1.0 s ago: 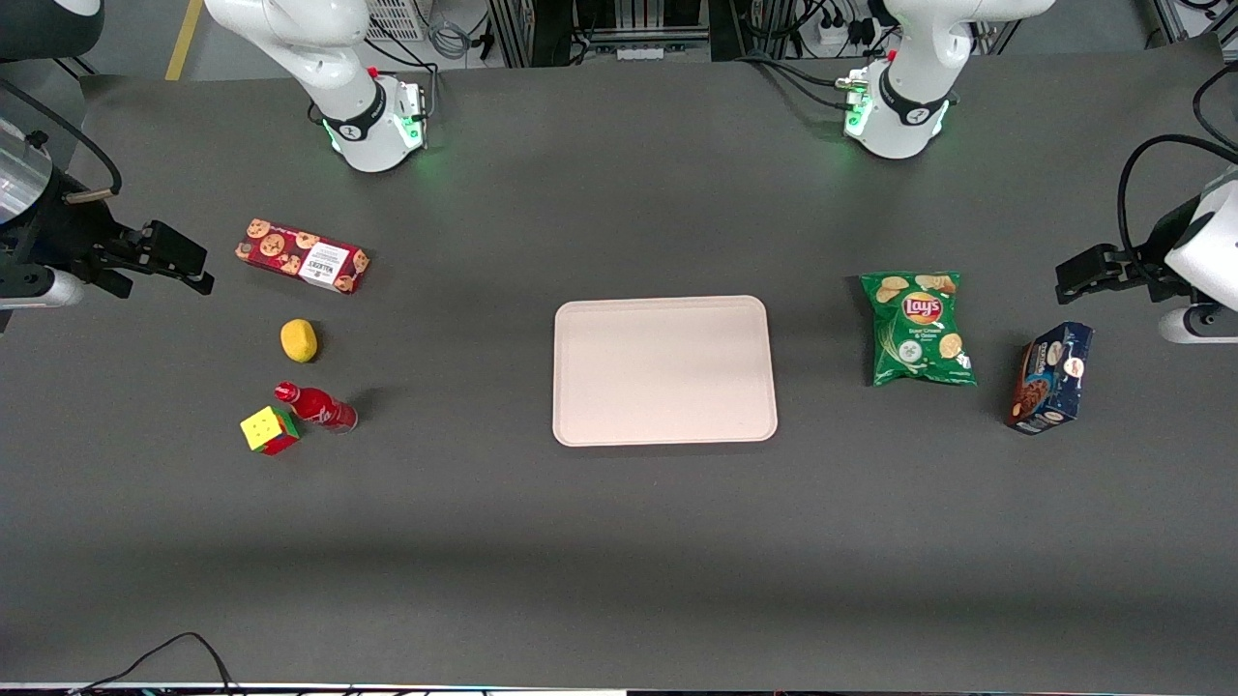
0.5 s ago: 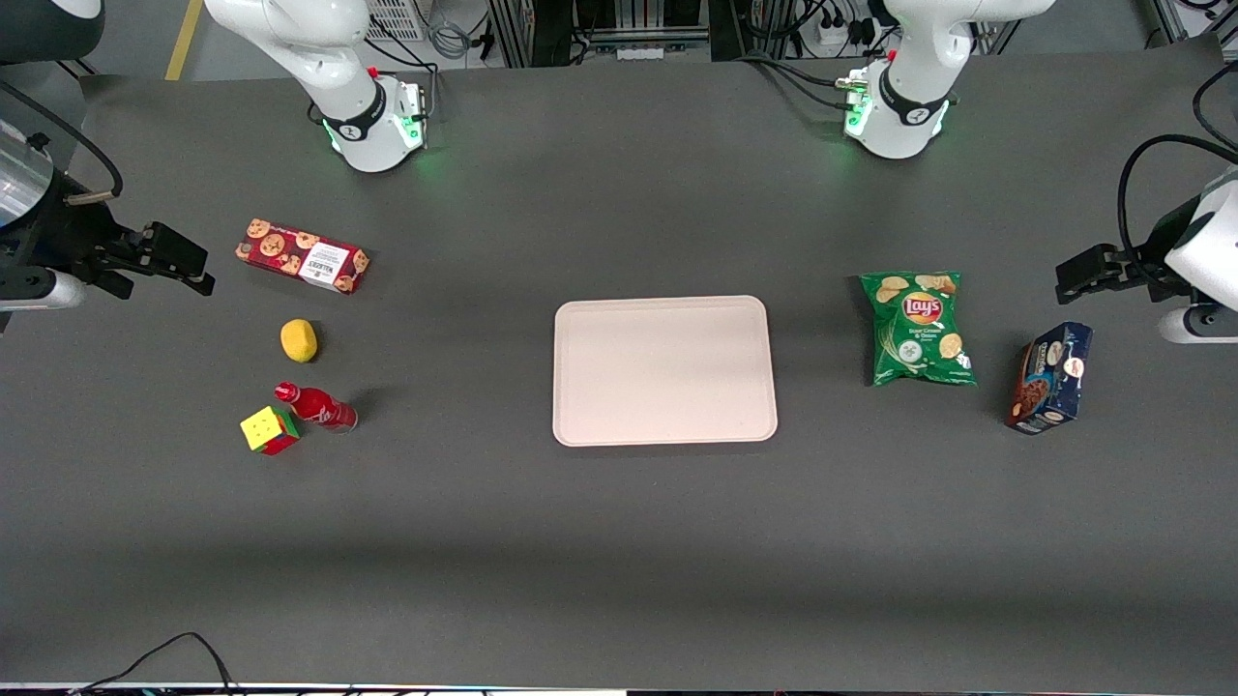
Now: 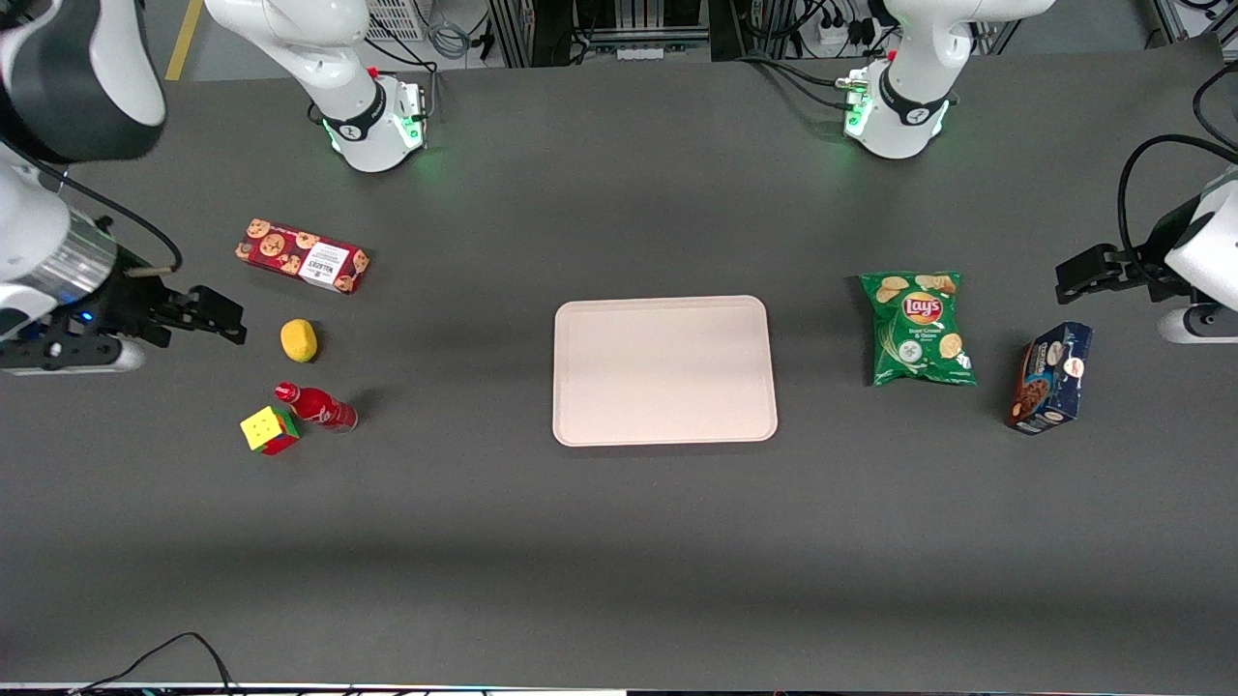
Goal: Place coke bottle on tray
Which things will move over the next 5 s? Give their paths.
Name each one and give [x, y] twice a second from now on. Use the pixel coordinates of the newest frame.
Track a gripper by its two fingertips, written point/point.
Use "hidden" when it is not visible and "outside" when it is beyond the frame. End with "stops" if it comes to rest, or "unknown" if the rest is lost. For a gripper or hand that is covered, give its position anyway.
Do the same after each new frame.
red coke bottle: [319, 408] [319, 408] [319, 408] [319, 408] [319, 408] [319, 408] [309, 403] [319, 385] [356, 352] [452, 337] [540, 348]
gripper: [173, 342]/[242, 339] [225, 384]/[288, 375] [260, 410]/[316, 401] [262, 406]/[316, 396] [272, 405]/[314, 397] [287, 404]/[307, 400] [284, 403]/[304, 399] [243, 377]/[266, 373] [292, 333]/[318, 329] [421, 317]/[446, 316] [529, 326]/[552, 328]

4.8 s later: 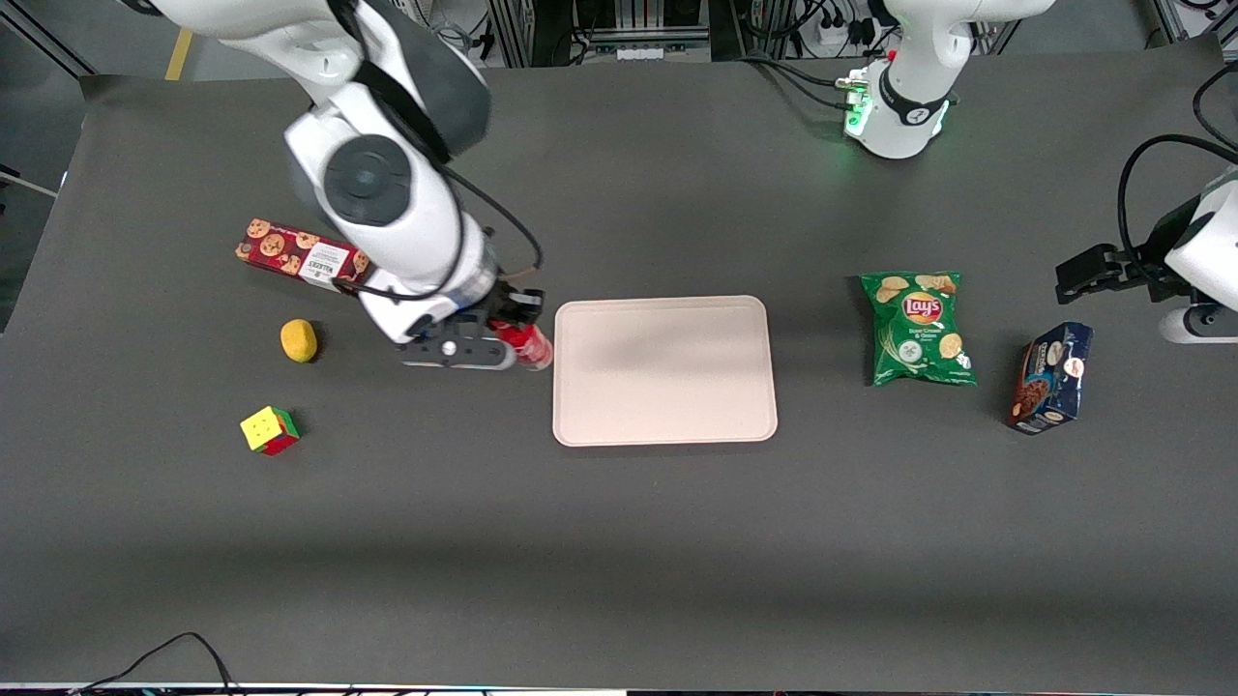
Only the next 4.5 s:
red coke bottle: [524, 342] [570, 358] [582, 371] stops
gripper: [497, 324]/[521, 325] [553, 337]/[576, 340] [565, 360]/[585, 363] [567, 361]/[587, 365] [568, 365]/[588, 368] [561, 365]/[594, 371] [533, 371]/[590, 383] [386, 382]/[451, 388] [251, 334]/[321, 337] [152, 294]/[222, 293]

